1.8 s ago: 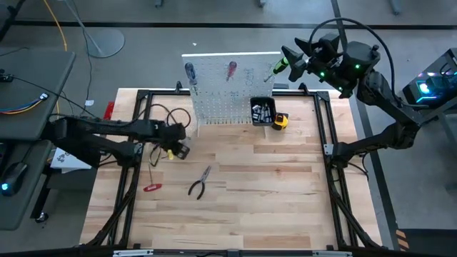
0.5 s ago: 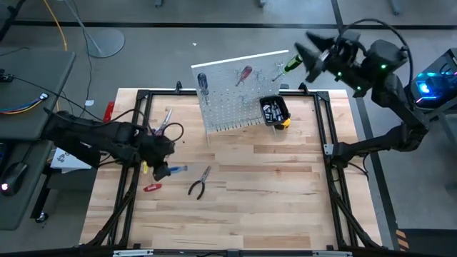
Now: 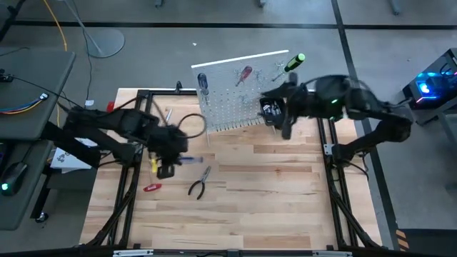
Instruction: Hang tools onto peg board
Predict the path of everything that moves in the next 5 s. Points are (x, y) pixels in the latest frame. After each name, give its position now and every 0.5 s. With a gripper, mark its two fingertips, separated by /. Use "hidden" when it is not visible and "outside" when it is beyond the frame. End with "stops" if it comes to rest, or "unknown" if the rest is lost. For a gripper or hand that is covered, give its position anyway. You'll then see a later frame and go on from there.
green and black screwdriver: (292, 65) (292, 65) (292, 65) (292, 65) (292, 65) (292, 65) (292, 65) hidden hidden hidden (293, 55)
blue screwdriver: (186, 160) (218, 144) (230, 138) (231, 136) (233, 135) (234, 133) (257, 132) (265, 78) (269, 62) (272, 53) (275, 45)
robot's left gripper: (181, 158)/(181, 162) (215, 129)/(214, 133) (231, 129)/(230, 133) (233, 129)/(231, 133) (233, 127)/(231, 131) (234, 124)/(232, 128) (211, 120)/(212, 132) (199, 121)/(206, 130) (201, 129)/(208, 136) (197, 123)/(203, 130) (197, 120)/(204, 127)
robot's right gripper: (259, 112)/(262, 94) (243, 141)/(242, 126) (241, 145)/(240, 133) (237, 141)/(236, 135) (238, 144)/(237, 135) (237, 140)/(237, 136) (255, 139)/(254, 136) (260, 84)/(261, 80) (263, 44)/(265, 39) (289, 67)/(290, 65) (270, 41)/(274, 39)

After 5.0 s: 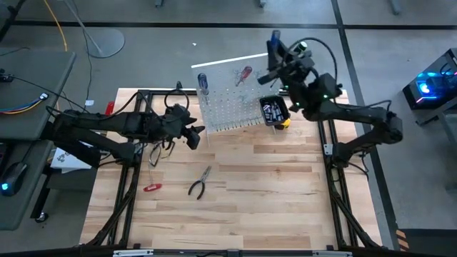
green and black screwdriver: (294, 56) (284, 52) (282, 53) (278, 52) (278, 53) (282, 59) (286, 63) stops
blue screwdriver: (275, 45) (273, 45) (267, 47) (262, 51) (261, 64) (261, 68) stops
robot's left gripper: (197, 120)/(204, 126) (196, 120)/(203, 127) (196, 119)/(203, 126) (196, 119)/(203, 126) (196, 119)/(202, 126) (196, 119)/(202, 126) (199, 129)/(204, 137) (190, 141)/(194, 149) (181, 171)/(187, 178) (198, 177)/(206, 180) (199, 177)/(205, 180)
robot's right gripper: (271, 41)/(275, 39) (267, 40)/(271, 39) (262, 43)/(266, 42) (255, 47)/(259, 46) (253, 51)/(266, 46) (264, 46)/(277, 42) (278, 62)/(289, 52) (290, 65)/(300, 54) (292, 70)/(303, 60) (298, 65)/(310, 57) (302, 63)/(314, 55)

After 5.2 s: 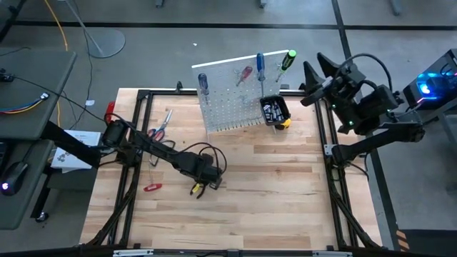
black-handled pliers: (200, 183) (186, 169) (195, 153) (209, 148) (222, 158) (226, 155) (226, 156) (233, 157) (239, 157) (243, 156) (233, 144)
robot's left gripper: (200, 177)/(202, 178) (190, 160)/(192, 162) (206, 151)/(207, 152) (215, 141)/(216, 141) (229, 152)/(230, 152) (233, 147)/(234, 147) (233, 150)/(234, 150) (236, 151)/(237, 151) (234, 145)/(238, 145) (203, 129)/(208, 134) (201, 144)/(206, 150)
robot's right gripper: (304, 62)/(316, 54) (306, 64)/(317, 55) (279, 100)/(282, 90) (248, 129)/(252, 114) (238, 143)/(239, 129) (241, 150)/(239, 137) (239, 152)/(236, 139) (238, 153)/(236, 149) (245, 150)/(245, 149) (256, 156)/(256, 155) (245, 151)/(245, 150)

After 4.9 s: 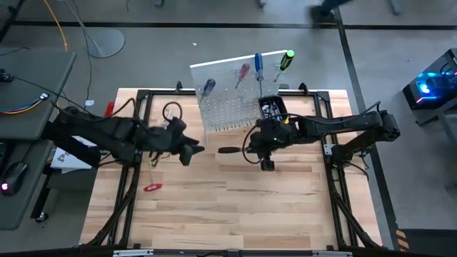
black-handled pliers: (235, 150) (224, 122) (223, 94) (221, 95) (216, 98) (211, 101) (199, 122) (195, 117) (202, 113) (204, 115) (205, 117)
robot's left gripper: (199, 143)/(204, 148) (196, 121)/(200, 128) (213, 98)/(219, 107) (224, 98)/(226, 107) (228, 100)/(230, 109) (223, 103)/(223, 104) (207, 123)/(208, 124) (200, 115)/(201, 116) (207, 110)/(208, 111) (210, 111)/(211, 113) (209, 108)/(213, 116)
robot's right gripper: (248, 151)/(248, 150) (236, 131)/(236, 130) (230, 105)/(230, 105) (229, 111)/(228, 110) (223, 114)/(223, 113) (227, 115)/(226, 109) (245, 108)/(246, 100) (247, 101)/(249, 94) (248, 95)/(250, 89) stops

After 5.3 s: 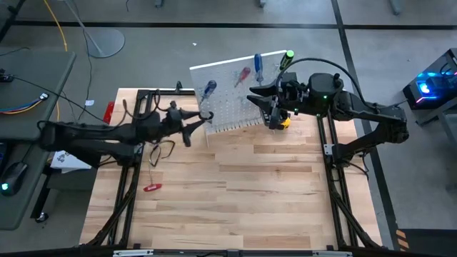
red T-handle hex key: (152, 183) (152, 183) (152, 183) (152, 183) (153, 184) (157, 184) (160, 185) (188, 181) (195, 182) stops
robot's left gripper: (202, 114)/(204, 121) (189, 162)/(188, 169) (152, 177)/(159, 179) (148, 184)/(154, 184) (150, 182)/(156, 181) (152, 181)/(158, 181) (162, 181)/(163, 181) (188, 179)/(188, 179) (194, 173)/(194, 173) (195, 172)/(202, 176) (195, 179)/(206, 179)
robot's right gripper: (248, 96)/(250, 90) (248, 97)/(250, 90) (248, 98)/(250, 91) (248, 100)/(250, 93) (248, 100)/(250, 93) (248, 101)/(250, 93) (248, 100)/(250, 93) (249, 98)/(251, 91) (249, 103)/(251, 95) (250, 105)/(251, 98) (251, 108)/(252, 101)

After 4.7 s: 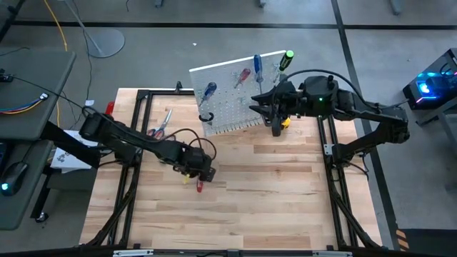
red T-handle hex key: (196, 183) (196, 183) (196, 180) (196, 171) (202, 156) (217, 141) (223, 132) (227, 130) (231, 133) (246, 145) (246, 148)
robot's left gripper: (197, 175)/(206, 177) (193, 180)/(204, 180) (196, 180)/(199, 180) (197, 166)/(200, 166) (199, 149)/(201, 152) (219, 134)/(221, 138) (222, 122)/(224, 126) (227, 121)/(229, 126) (228, 122)/(230, 128) (218, 124)/(225, 139) (199, 152)/(206, 160)
robot's right gripper: (250, 106)/(252, 99) (251, 109)/(252, 101) (251, 109)/(253, 102) (251, 110)/(253, 102) (251, 136)/(250, 130) (241, 156)/(240, 150) (230, 147)/(230, 142) (224, 139)/(225, 136) (227, 142)/(227, 142) (249, 149)/(249, 149) (254, 168)/(254, 168)

